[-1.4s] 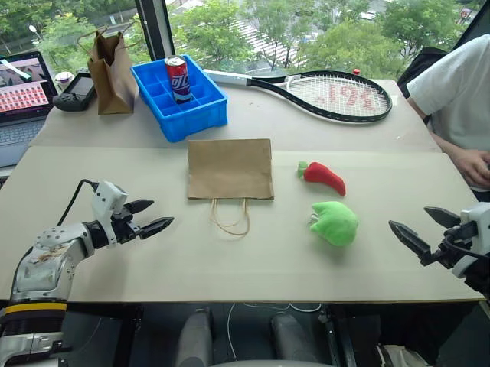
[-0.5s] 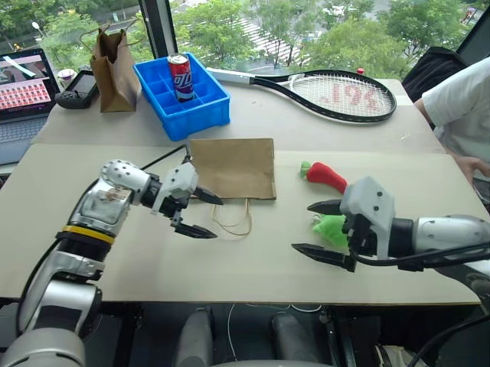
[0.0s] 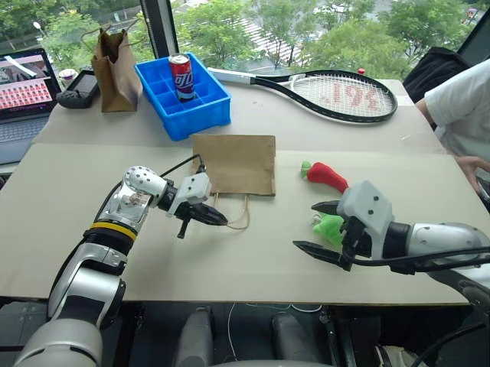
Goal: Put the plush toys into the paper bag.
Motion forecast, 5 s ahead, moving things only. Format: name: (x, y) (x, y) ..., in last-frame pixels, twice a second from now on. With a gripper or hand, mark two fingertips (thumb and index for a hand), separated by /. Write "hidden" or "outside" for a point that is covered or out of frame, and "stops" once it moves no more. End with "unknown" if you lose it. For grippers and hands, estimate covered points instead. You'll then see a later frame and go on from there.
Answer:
brown paper bag: (234, 166) (234, 169) (234, 172) (234, 173) (234, 173) (234, 173) (244, 178) (258, 182) (256, 180) (254, 178) (255, 171)
left gripper: (227, 224)/(227, 221) (235, 207)/(235, 204) (243, 190)/(243, 187) (231, 220)/(234, 194) (236, 224)/(237, 209) (240, 227)/(240, 224) (258, 198)/(258, 196) (276, 175)/(276, 172) (274, 158)/(273, 155) (271, 141)/(270, 138) (273, 125)/(271, 122)
right gripper: (292, 242)/(311, 207) (288, 234)/(299, 213) (283, 226)/(288, 219) (286, 221)/(289, 219) (286, 220)/(289, 218) (286, 219)/(289, 217) (274, 210)/(276, 208) (256, 202)/(259, 200) (257, 201)/(259, 199) (258, 201)/(260, 198) (258, 197)/(261, 195)
human hand: (488, 167)/(484, 190) (488, 170)/(481, 190) (487, 172)/(478, 190) (488, 174)/(476, 190) (487, 173)/(475, 190) (486, 172)/(475, 189) (488, 174)/(476, 190) (485, 173)/(475, 190) (485, 175)/(474, 190) (485, 177)/(474, 189) (488, 177)/(477, 191)

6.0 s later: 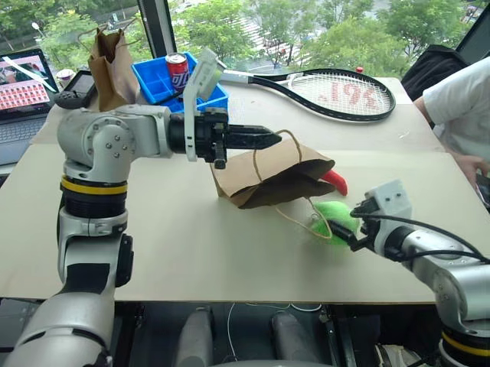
brown paper bag: (271, 177) (269, 179) (275, 174) (267, 175) (248, 182) (241, 191) (242, 190) (241, 189) (238, 188) (237, 186) (228, 187)
green plush toy: (335, 222) (375, 194) (322, 171) (290, 192) (258, 196) (252, 201) (256, 203) (255, 200) (254, 197) (253, 193) (244, 192)
red chili plush toy: (323, 176) (323, 176) hidden hidden (323, 176) (323, 176) (323, 176) (326, 178) (329, 181) (314, 193) (270, 178)
left gripper: (282, 139)/(280, 137) (297, 139)/(295, 136) (305, 122)/(303, 120) (315, 111)/(314, 108) (302, 120)/(300, 117) (291, 131)/(290, 129) (279, 146)/(277, 144) (278, 143)/(277, 141) (281, 136)/(279, 134) (284, 129)/(283, 127) (292, 129)/(291, 127)
right gripper: (325, 221)/(351, 209) (369, 198)/(378, 193) (318, 177)/(323, 173) (289, 196)/(294, 191) (253, 194)/(258, 190) (235, 211)/(247, 193) (281, 207)/(302, 183) (306, 202)/(323, 183) (323, 198)/(333, 187) (319, 203)/(323, 198) (267, 187)/(271, 182)

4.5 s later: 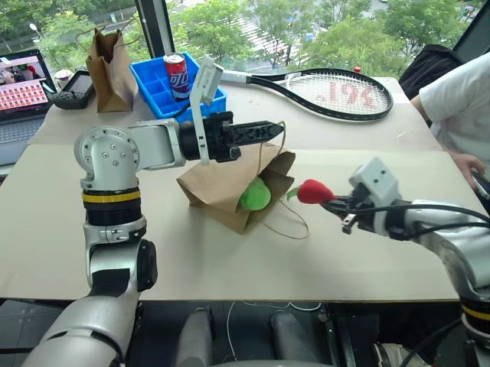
brown paper bag: (237, 186) (228, 187) (216, 192) (220, 195) (220, 195) (219, 196) (218, 194) (231, 189) (267, 179) (297, 176) (267, 157)
green plush toy: (253, 193) (244, 192) (229, 195) hidden hidden hidden hidden hidden hidden hidden (252, 169)
red chili plush toy: (314, 193) (270, 178) hidden hidden (240, 198) (238, 199) hidden hidden hidden hidden (265, 148)
left gripper: (284, 129)/(283, 127) (292, 129)/(291, 127) (291, 131)/(290, 129) (289, 132)/(288, 130) (287, 132)/(286, 130) (290, 135)/(289, 132) (287, 132)/(285, 129) (275, 124)/(273, 121) (260, 105)/(258, 103) (250, 80)/(249, 78) (253, 56)/(251, 54)
right gripper: (319, 203)/(323, 198) (267, 187)/(271, 182) (233, 185)/(238, 179) (232, 193)/(244, 182) (277, 212)/(296, 200) (301, 235)/(311, 232) (286, 222)/(291, 220) (285, 176)/(288, 174) (290, 111)/(294, 108) (293, 51)/(299, 47) (280, 65)/(284, 61)
human hand: (485, 170)/(475, 190) (488, 172)/(478, 191) (488, 173)/(477, 191) (488, 172)/(478, 191) (488, 170)/(478, 190) (480, 162)/(470, 183) (477, 159)/(467, 182) (477, 158)/(467, 182) outside outside (488, 169)/(483, 188)

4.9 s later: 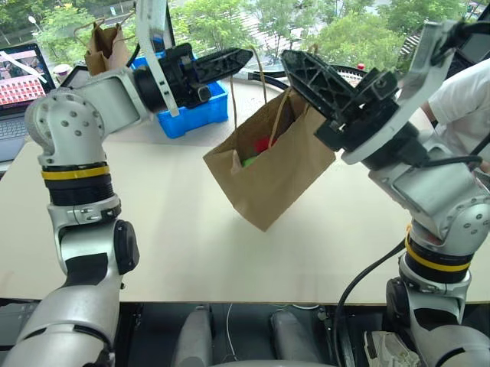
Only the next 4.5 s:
brown paper bag: (271, 158) (250, 150) (243, 165) (244, 165) (248, 164) (250, 165) (257, 168) (276, 190) (266, 219) (265, 219)
green plush toy: (255, 170) (241, 164) (231, 168) (231, 168) hidden hidden hidden hidden hidden hidden
red chili plush toy: (267, 148) (255, 147) (243, 158) (243, 158) (245, 158) hidden hidden hidden hidden hidden
left gripper: (253, 54)/(251, 52) (253, 65)/(250, 62) (252, 119)/(247, 115) (193, 102)/(181, 94) (215, 153)/(203, 136) (231, 176)/(219, 159) (233, 171)/(226, 164) (236, 181)/(234, 179) (227, 207)/(225, 205) (196, 208)/(195, 182)
right gripper: (281, 54)/(286, 50) (274, 106)/(279, 102) (279, 122)/(291, 120) (290, 154)/(308, 150) (261, 170)/(268, 166) (241, 174)/(244, 171) (267, 181)/(270, 178) (347, 198)/(350, 196) (355, 211)/(358, 209) (368, 218)/(371, 216)
human hand: (488, 167)/(484, 187) (488, 175)/(482, 191) (488, 167)/(478, 190) (488, 170)/(476, 188) (487, 172)/(479, 191) (486, 178)/(483, 193) (487, 185)/(486, 196) (487, 181)/(486, 193) stops

